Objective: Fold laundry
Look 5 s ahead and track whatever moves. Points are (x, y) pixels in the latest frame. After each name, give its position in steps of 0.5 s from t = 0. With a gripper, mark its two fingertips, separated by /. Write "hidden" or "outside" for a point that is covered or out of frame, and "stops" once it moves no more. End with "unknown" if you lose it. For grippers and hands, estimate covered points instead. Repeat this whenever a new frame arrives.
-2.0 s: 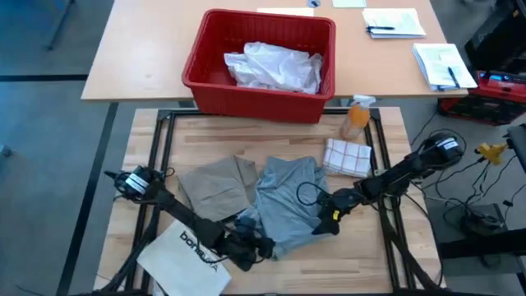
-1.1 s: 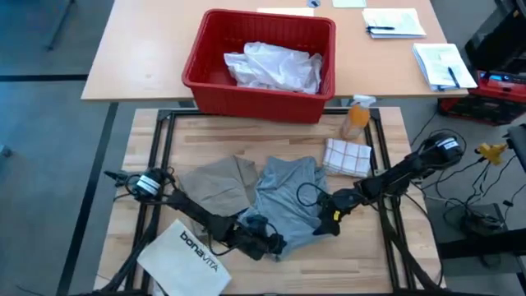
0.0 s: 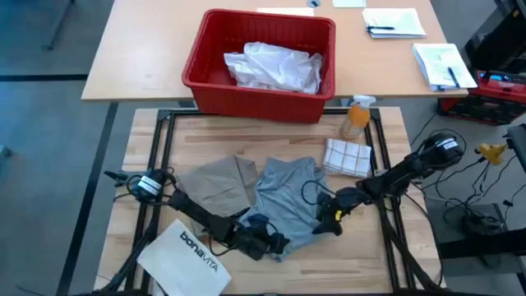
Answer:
blue garment: (286, 206) (286, 206) (287, 209) (287, 199) (286, 188) (286, 180) (287, 178) (289, 176) (288, 177) (286, 184) (286, 192)
left gripper: (289, 241)/(269, 220) (288, 240)/(270, 220) (279, 235)/(275, 231) (274, 212)/(271, 208) (269, 189)/(267, 186) (265, 170)/(264, 167) (265, 168)/(265, 166) (266, 166)/(265, 164) (266, 166)/(265, 164) (264, 168)/(263, 166) (263, 172)/(263, 169)
right gripper: (312, 233)/(316, 217) (313, 231)/(316, 219) (316, 231)/(317, 228) (317, 204)/(318, 201) (319, 176)/(320, 174) (320, 155)/(321, 152) (320, 155)/(321, 153) (320, 156)/(321, 153) (321, 155)/(322, 153) stops

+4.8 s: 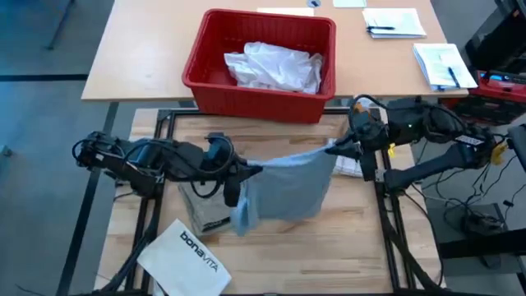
blue garment: (284, 187) (289, 200) (294, 212) (295, 205) (294, 209) (291, 206) (289, 229) (295, 262) (299, 277) (300, 287) (301, 293)
left gripper: (263, 169)/(262, 167) (264, 175)/(263, 173) (266, 181)/(265, 178) (267, 180)/(267, 178) (265, 184)/(264, 182) (264, 196)/(263, 194) (263, 229)/(262, 227) (271, 270)/(270, 267) outside outside outside
right gripper: (325, 152)/(325, 150) (325, 160)/(326, 158) (325, 168)/(326, 165) (325, 173)/(326, 170) (327, 177)/(328, 175) (329, 187)/(330, 184) (337, 214)/(337, 212) (342, 255)/(342, 253) outside outside outside

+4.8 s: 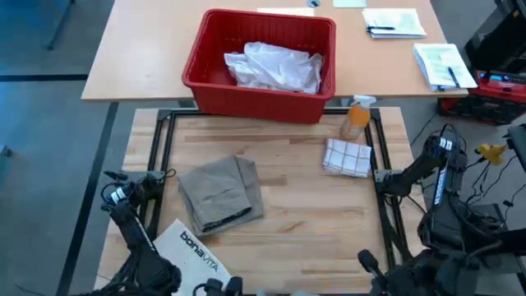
blue garment: (300, 294) (302, 290) (302, 282) (299, 273) (296, 264) (296, 255) (295, 245) (294, 235) (293, 229) (293, 224) (292, 221)
left gripper: outside outside (274, 275)/(272, 272) (276, 251)/(275, 248) (277, 231)/(275, 229) (277, 213)/(275, 211) (276, 199)/(275, 197) (275, 188)/(274, 185) (273, 179)/(271, 177) (264, 174)/(263, 171) (264, 173)/(263, 171)
right gripper: outside outside (344, 271)/(344, 268) (335, 240)/(336, 238) (328, 222)/(329, 220) (325, 208)/(326, 206) (322, 195)/(323, 193) (318, 184)/(319, 181) (318, 177)/(319, 174) (316, 171)/(317, 169) (310, 170)/(311, 167)

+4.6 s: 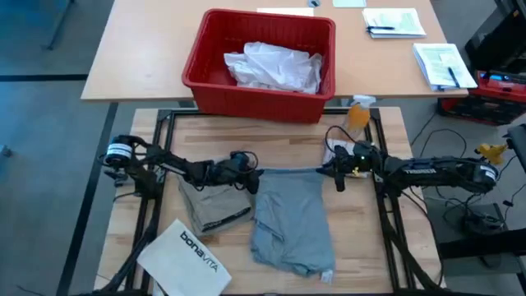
blue garment: (293, 223) (292, 221) (291, 218) (291, 213) (290, 209) (289, 201) stops
left gripper: (264, 173)/(263, 170) (264, 173)/(263, 171) (265, 172)/(263, 169) (268, 173)/(258, 163) (269, 169)/(255, 157) (263, 170)/(251, 157) (267, 164)/(251, 151) (262, 166)/(250, 154) (257, 168)/(248, 156) (248, 159)/(234, 150) (248, 175)/(243, 157)
right gripper: (316, 172)/(316, 169) (309, 169)/(310, 167) (306, 164)/(308, 161) (304, 163)/(309, 153) (305, 158)/(312, 145) (305, 156)/(311, 144) (288, 164)/(288, 159) (283, 168)/(283, 165) (277, 173)/(278, 171) (277, 169)/(279, 166) (276, 191)/(277, 179)

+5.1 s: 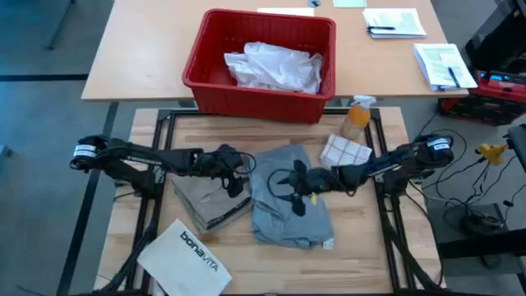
left gripper: (249, 180)/(246, 160) (251, 190)/(249, 173) (246, 193)/(246, 178) (245, 194)/(245, 178) (245, 194)/(245, 178) (245, 194)/(245, 178) (244, 194)/(244, 178) (250, 188)/(248, 172) (257, 180)/(253, 165) (264, 169)/(255, 157) (267, 163)/(256, 153)
right gripper: (275, 197)/(277, 183) (260, 208)/(263, 195) (258, 211)/(260, 201) (267, 207)/(266, 196) (275, 203)/(273, 191) (280, 202)/(278, 190) (286, 196)/(283, 185) (284, 188)/(283, 181) (284, 179)/(283, 174) (292, 165)/(294, 157) (298, 155)/(301, 144)

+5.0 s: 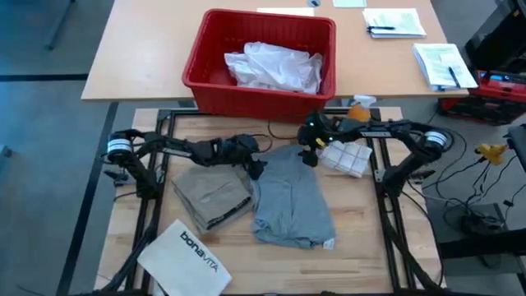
blue garment: (290, 199) (290, 199) (290, 199) (290, 199) (290, 199) (290, 199) (293, 197) (295, 196) (296, 199) (297, 204) (298, 208)
left gripper: (267, 163)/(256, 153) (262, 163)/(250, 153) (259, 162)/(248, 154) (257, 162)/(249, 156) (256, 163)/(250, 157) (254, 163)/(251, 159) (255, 162)/(251, 159) (259, 162)/(256, 159) (262, 169)/(259, 166) (265, 179)/(262, 175) (266, 189)/(264, 186)
right gripper: (298, 155)/(301, 144) (295, 149)/(297, 141) (297, 149)/(298, 141) (297, 149)/(298, 142) (297, 149)/(298, 142) (297, 150)/(298, 144) (297, 147)/(299, 144) (301, 144)/(303, 141) (307, 152)/(308, 150) (312, 164)/(314, 162) (317, 175)/(318, 172)

